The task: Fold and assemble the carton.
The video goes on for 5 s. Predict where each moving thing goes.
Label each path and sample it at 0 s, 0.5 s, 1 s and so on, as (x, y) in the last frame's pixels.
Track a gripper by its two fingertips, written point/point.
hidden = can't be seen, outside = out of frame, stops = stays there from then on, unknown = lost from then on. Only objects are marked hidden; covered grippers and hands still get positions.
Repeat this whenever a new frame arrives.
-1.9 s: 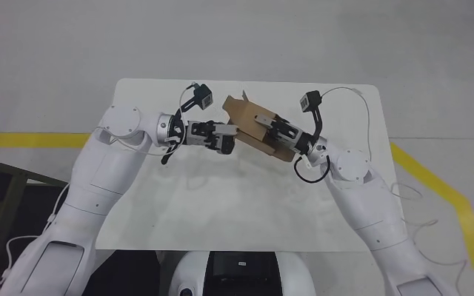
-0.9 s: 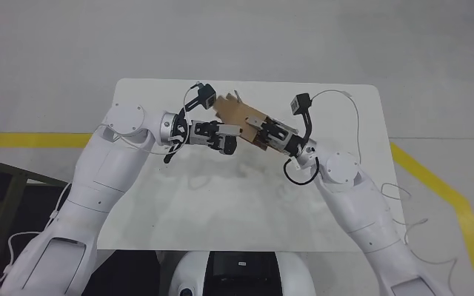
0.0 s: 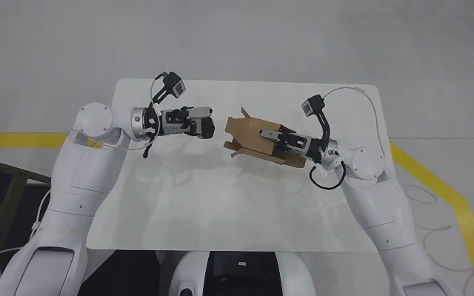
brown cardboard carton: (261, 139) (261, 139) (261, 139) (261, 139) (261, 139) (261, 139) (261, 139) (261, 139) (261, 139) (260, 144) (257, 149)
robot's left gripper: (214, 129)/(210, 110) (214, 127)/(210, 110) (206, 105)/(197, 110) (200, 95)/(201, 120) (203, 98)/(208, 127) (194, 96)/(208, 126) (189, 102)/(206, 146) (197, 113)/(209, 164) (196, 111)/(208, 163) (217, 141)/(218, 190) (228, 143)/(226, 194)
robot's right gripper: (260, 132)/(260, 132) (261, 131)/(261, 132) (261, 131)/(261, 132) (261, 131)/(261, 132) (261, 131)/(261, 132) (261, 131)/(261, 132) (261, 131)/(261, 132) (261, 131)/(261, 132) (261, 131)/(261, 132) (259, 137)/(259, 137) (256, 141)/(255, 141)

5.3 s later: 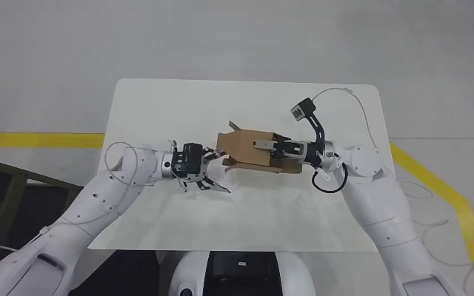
brown cardboard carton: (255, 151) (254, 153) (252, 154) (252, 156) (251, 157) (251, 158) (251, 159) (252, 159) (253, 159) (249, 165) (246, 171)
robot's left gripper: (232, 147)/(229, 194) (236, 153)/(233, 188) (235, 151)/(232, 187) (234, 147)/(231, 187) (236, 154)/(234, 180) (232, 149)/(231, 173) (233, 153)/(233, 168) (237, 160)/(236, 170) (239, 162)/(239, 172) (217, 133)/(219, 161) (194, 104)/(205, 155)
robot's right gripper: (254, 143)/(254, 143) (252, 148)/(252, 148) (250, 149)/(250, 150) (249, 150)/(249, 150) (249, 150)/(249, 150) (248, 153)/(248, 153) (248, 155)/(248, 155) (248, 154)/(248, 154) (249, 154)/(249, 154) (252, 153)/(252, 153) (244, 168)/(244, 168)

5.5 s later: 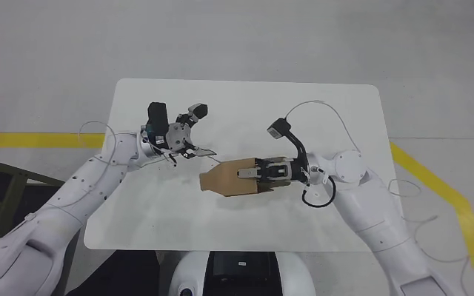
brown cardboard carton: (242, 177) (244, 171) (243, 172) (242, 172) (244, 170) (250, 160) (254, 155) (246, 161) (254, 151) (247, 155) (244, 159)
robot's left gripper: (206, 105)/(215, 155) (215, 114)/(220, 167) (220, 114)/(224, 167) (223, 115)/(226, 169) (225, 116)/(228, 170) (219, 114)/(224, 167) (214, 115)/(221, 169) (223, 112)/(230, 166) (202, 107)/(214, 159) (195, 102)/(211, 154) (196, 101)/(213, 149)
robot's right gripper: (237, 173)/(237, 173) (241, 166)/(241, 166) (240, 168)/(240, 168) (239, 169)/(239, 169) (239, 168)/(239, 168) (250, 152)/(250, 152) (253, 148)/(253, 148) (243, 156)/(243, 156) (253, 145)/(253, 145) (244, 149)/(244, 149) (240, 154)/(240, 154)

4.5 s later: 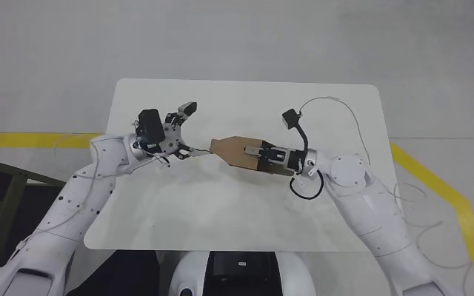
brown cardboard carton: (247, 155) (244, 159) (244, 164) (247, 165) (248, 164) stops
robot's left gripper: (195, 102)/(211, 154) (196, 101)/(213, 149) (198, 106)/(214, 154) (203, 109)/(218, 159) (211, 112)/(223, 163) (217, 114)/(228, 166) (220, 113)/(230, 167) (220, 114)/(230, 166) (213, 122)/(220, 172) (218, 140)/(220, 188) (225, 141)/(228, 187)
robot's right gripper: (244, 149)/(244, 149) (240, 154)/(240, 154) (239, 158)/(239, 158) (239, 160)/(239, 160) (240, 159)/(240, 159) (239, 159)/(239, 159) (239, 159)/(239, 159) (240, 159)/(240, 159) (237, 157)/(237, 157) stops

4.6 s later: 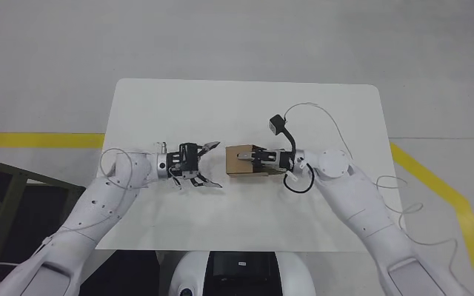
brown cardboard carton: (247, 161) (248, 161) (248, 163) (247, 165) (246, 166) (245, 167) (245, 167) stops
robot's left gripper: (219, 141)/(221, 188) (226, 141)/(230, 186) (230, 140)/(234, 183) stops
robot's right gripper: (237, 155)/(237, 155) (239, 155)/(239, 155) (245, 153)/(248, 163) (248, 154)/(244, 168) (242, 151)/(238, 165) (237, 152)/(234, 167) (239, 153)/(237, 168) (245, 151)/(237, 167) (240, 150)/(232, 167) stops

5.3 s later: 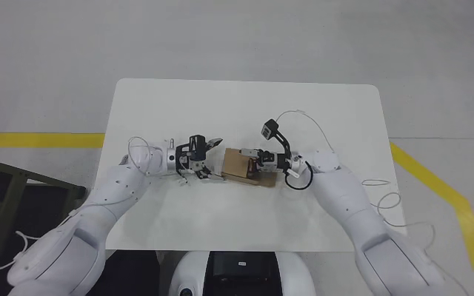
brown cardboard carton: (243, 167) (246, 164) (247, 161) (247, 159) (247, 156) (248, 156) (248, 158) (248, 161) stops
robot's left gripper: (221, 138)/(224, 181) (221, 143)/(221, 186) (228, 142)/(230, 185) (230, 139)/(234, 181) (232, 137)/(237, 179) (233, 138)/(237, 180) (236, 138)/(239, 180) (239, 141)/(240, 183) (240, 143)/(241, 185) stops
robot's right gripper: (242, 151)/(238, 167) (253, 144)/(249, 159) (265, 149)/(262, 158) (263, 163)/(265, 164) (263, 173)/(264, 173) (264, 164)/(264, 164) (264, 159)/(264, 159) (252, 161)/(252, 161) (247, 163)/(248, 163) (257, 158)/(257, 158) (270, 147)/(270, 147)

